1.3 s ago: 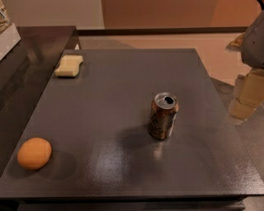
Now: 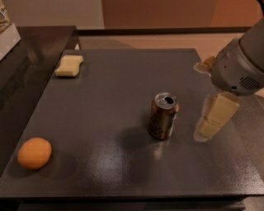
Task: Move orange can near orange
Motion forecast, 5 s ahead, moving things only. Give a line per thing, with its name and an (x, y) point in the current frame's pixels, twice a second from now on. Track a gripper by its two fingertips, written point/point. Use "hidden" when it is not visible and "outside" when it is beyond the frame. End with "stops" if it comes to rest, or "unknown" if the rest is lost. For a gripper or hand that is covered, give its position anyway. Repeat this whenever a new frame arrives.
orange can: (163, 116) (163, 116) (163, 116) (160, 115) (152, 114) (127, 116) (102, 117) (87, 122) (75, 125) (73, 125) (71, 124)
robot gripper: (198, 139)/(194, 68) (181, 138)/(179, 76) (165, 138)/(164, 84) (156, 124)/(154, 95) (147, 122)/(147, 94) (123, 125)/(121, 95) (99, 126)/(94, 95) (85, 131)/(78, 99) (73, 135)/(65, 102) (71, 135)/(62, 101) (68, 135)/(59, 101)

